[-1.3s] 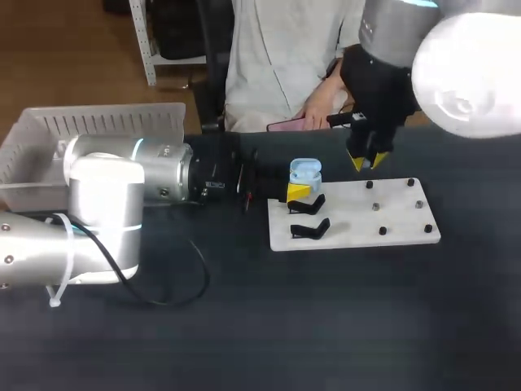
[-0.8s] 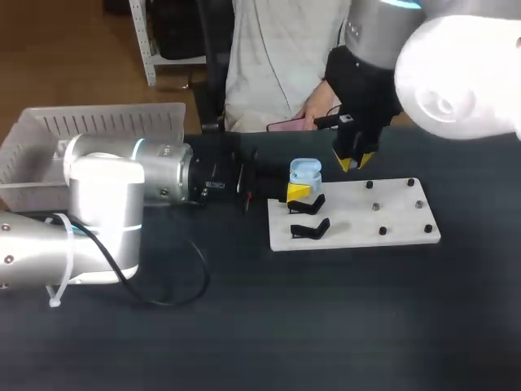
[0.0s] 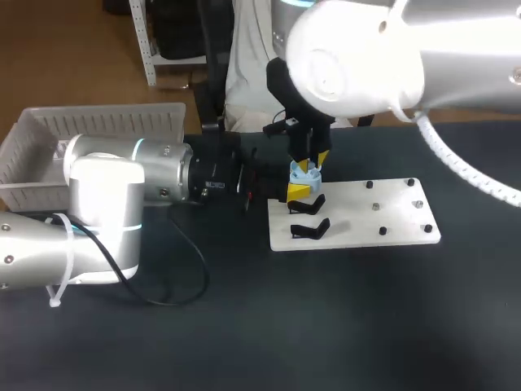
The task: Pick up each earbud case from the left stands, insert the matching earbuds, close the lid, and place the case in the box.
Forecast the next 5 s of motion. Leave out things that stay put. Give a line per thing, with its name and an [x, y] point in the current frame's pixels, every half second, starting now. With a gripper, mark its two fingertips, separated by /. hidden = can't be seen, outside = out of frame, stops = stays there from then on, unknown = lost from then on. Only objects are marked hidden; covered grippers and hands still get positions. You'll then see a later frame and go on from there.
light blue earbud case: [305, 176] [305, 176] [305, 176] [305, 176] [305, 176] [305, 176] [305, 176] [305, 176] [305, 176] [305, 176] [282, 164]
light blue earbud: [311, 167] [298, 168] [300, 166] [300, 168] [300, 168] [300, 168] [300, 170] [299, 173] [299, 173] [299, 173] hidden
robot's right gripper: [308, 169]/[316, 165] [294, 170]/[302, 167] [296, 168]/[304, 165] [296, 170]/[304, 167] [297, 171]/[305, 168] [296, 170]/[304, 167] [296, 172]/[304, 168] [296, 174]/[305, 170] [289, 157]/[331, 143] [314, 149]/[364, 144] [319, 165]/[369, 160]

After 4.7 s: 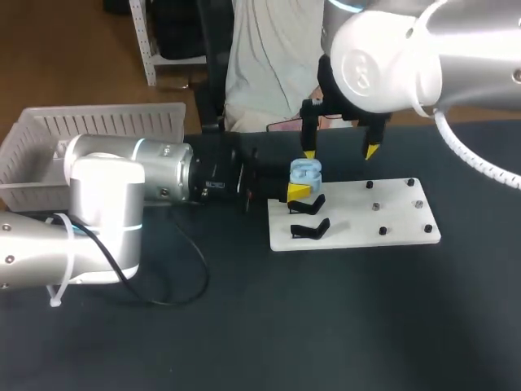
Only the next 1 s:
light blue earbud case: [305, 176] [266, 156] [227, 135]
robot's left gripper: [310, 178]/[309, 188] [310, 178]/[309, 188] [254, 143]/[254, 153]
robot's right gripper: [316, 161]/[366, 156] [327, 146]/[380, 142] [355, 145]/[410, 146]

